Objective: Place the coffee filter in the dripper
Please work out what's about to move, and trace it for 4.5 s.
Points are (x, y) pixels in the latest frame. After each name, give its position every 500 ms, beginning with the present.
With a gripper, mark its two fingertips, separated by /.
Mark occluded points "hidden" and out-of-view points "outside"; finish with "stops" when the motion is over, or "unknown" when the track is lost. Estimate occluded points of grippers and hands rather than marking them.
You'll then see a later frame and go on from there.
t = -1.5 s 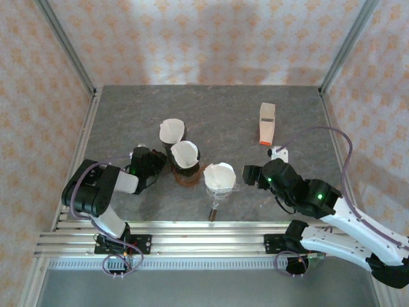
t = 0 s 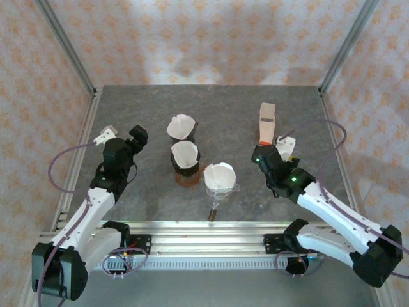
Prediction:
robot's left gripper: (123, 142)/(139, 128) (111, 144)/(134, 137) (118, 149)/(140, 145) (117, 146)/(140, 141) stops
robot's right gripper: (263, 148)/(287, 156) (265, 146)/(289, 156) (271, 144)/(295, 155) (276, 140)/(300, 148) (288, 141)/(309, 149) (282, 142)/(304, 149) stops

